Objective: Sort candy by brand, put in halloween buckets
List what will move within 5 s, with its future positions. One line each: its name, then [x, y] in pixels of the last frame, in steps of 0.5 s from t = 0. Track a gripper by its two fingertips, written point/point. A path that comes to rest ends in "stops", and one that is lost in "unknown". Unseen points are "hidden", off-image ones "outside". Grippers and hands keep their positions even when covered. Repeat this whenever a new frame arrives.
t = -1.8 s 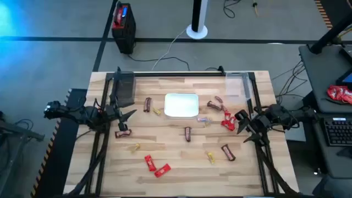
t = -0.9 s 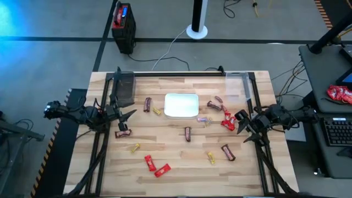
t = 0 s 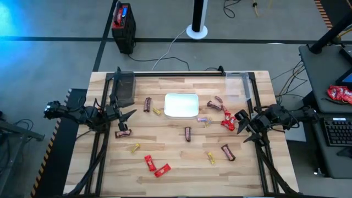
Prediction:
robot's left gripper: [135, 104]/[137, 110] [135, 104]/[137, 110] [135, 104]/[137, 110] [135, 105]/[134, 109] [136, 106]/[135, 110] [146, 114]/[146, 118] [153, 119]/[153, 125] [157, 120]/[157, 126] stops
robot's right gripper: [243, 142]/[236, 135] [243, 142]/[236, 135] [243, 142]/[236, 135] [243, 142]/[236, 134] [229, 131]/[224, 124] [221, 124]/[220, 118] [212, 127]/[212, 121] [205, 124]/[206, 117] [204, 123]/[205, 116] stops

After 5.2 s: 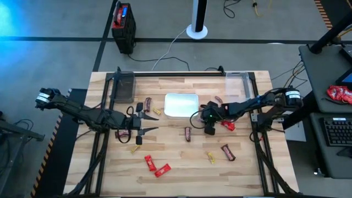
small purple candy: [203, 119] [207, 118] hidden hidden hidden hidden hidden hidden [228, 90] stops
robot's right gripper: [202, 122]/[202, 119] [205, 120]/[205, 119] [226, 89]/[226, 88] [239, 82]/[240, 82] [234, 79]/[235, 79] [233, 79]/[236, 79] [218, 87]/[222, 85] [215, 108]/[218, 104] [216, 111]/[219, 105] [215, 110]/[218, 105] [216, 111]/[217, 107]

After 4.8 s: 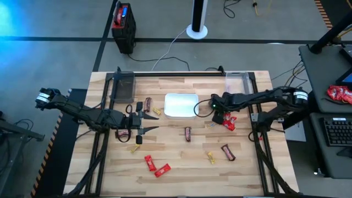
brown chocolate bar: [215, 106] [215, 106] [202, 102] [191, 100] [185, 102] [182, 107] [182, 113] stops
robot's left gripper: [159, 120]/[159, 126] [159, 120]/[159, 126] [159, 120]/[159, 126] [159, 120]/[159, 126] [159, 121]/[159, 127] [158, 121]/[159, 127] [156, 122]/[155, 128] [154, 114]/[154, 119] [154, 106]/[154, 111] [156, 107]/[156, 112] [156, 110]/[156, 112]
robot's right gripper: [216, 112]/[218, 107] [216, 109]/[217, 109] [211, 104]/[211, 103] [189, 101]/[189, 101] [186, 106]/[187, 104] [184, 106]/[186, 101] [189, 106]/[191, 100] [191, 107]/[192, 102] stops

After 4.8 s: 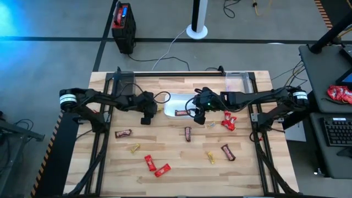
small yellow candy: [158, 110] [158, 109] [158, 107] [158, 111] [159, 119] [162, 122] [164, 124] [171, 117] hidden hidden hidden
robot's left gripper: [156, 109]/[156, 113] [156, 111]/[156, 111] [156, 107]/[156, 107] [157, 117]/[157, 117] [159, 124]/[159, 124] [163, 124]/[163, 124] [164, 125]/[164, 126] [167, 119]/[165, 127] [163, 109]/[164, 116] [166, 107]/[166, 115] [165, 111]/[166, 118]
robot's right gripper: [191, 109]/[192, 103] [190, 109]/[192, 103] [189, 111]/[191, 105] [174, 120]/[175, 113] [164, 125]/[164, 117] [163, 124]/[162, 117] [163, 124]/[163, 123] [168, 115]/[168, 115] [214, 85]/[214, 85] [232, 80]/[232, 80] [231, 81]/[235, 80]

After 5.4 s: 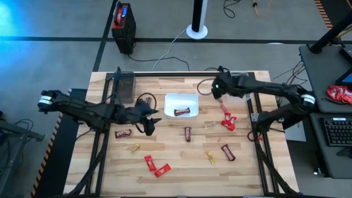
brown chocolate bar: [147, 105] [147, 105] [147, 105] hidden hidden hidden hidden hidden [174, 108] [180, 109] [183, 110]
robot's left gripper: [157, 112]/[160, 119] [147, 111]/[151, 117] [145, 104]/[149, 110] [146, 102]/[151, 106] [144, 101]/[149, 105] [145, 103]/[150, 106] [148, 105]/[150, 106] [155, 103]/[156, 104] [175, 109]/[175, 111] [178, 105]/[179, 111] [174, 119]/[174, 126]
robot's right gripper: [223, 87]/[228, 84] [210, 98]/[215, 94] [203, 100]/[208, 96] [200, 99]/[205, 95] [200, 100]/[205, 96] [200, 100]/[205, 96] [200, 100]/[205, 96] [200, 101]/[205, 97] [199, 105]/[204, 100] [200, 112]/[205, 107] [205, 124]/[209, 120]

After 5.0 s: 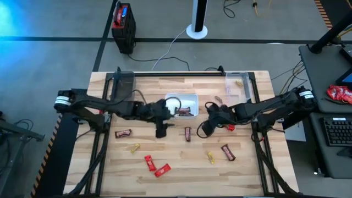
red candy bar: [228, 125] hidden hidden hidden hidden [199, 135] [213, 134] hidden hidden [203, 134] [191, 136]
red candy bar: hidden hidden hidden hidden hidden [199, 130] [216, 129] [219, 127] [222, 124] stops
robot's left gripper: [174, 119]/[174, 126] [166, 139]/[164, 147] [162, 139]/[161, 147] [163, 137]/[162, 145] [163, 138]/[162, 145] [165, 143]/[163, 151] [166, 141]/[164, 149] [166, 139]/[164, 147] [166, 139]/[164, 147] [166, 140]/[164, 148] [172, 136]/[171, 144]
robot's right gripper: [205, 124]/[209, 120] [229, 127]/[235, 124] [227, 128]/[232, 126] [224, 128]/[225, 127] [208, 134]/[208, 133] [194, 138]/[194, 137] [221, 134]/[224, 133] [220, 135]/[224, 130] [221, 133]/[223, 130] [216, 134]/[216, 133] [185, 138]/[185, 137]

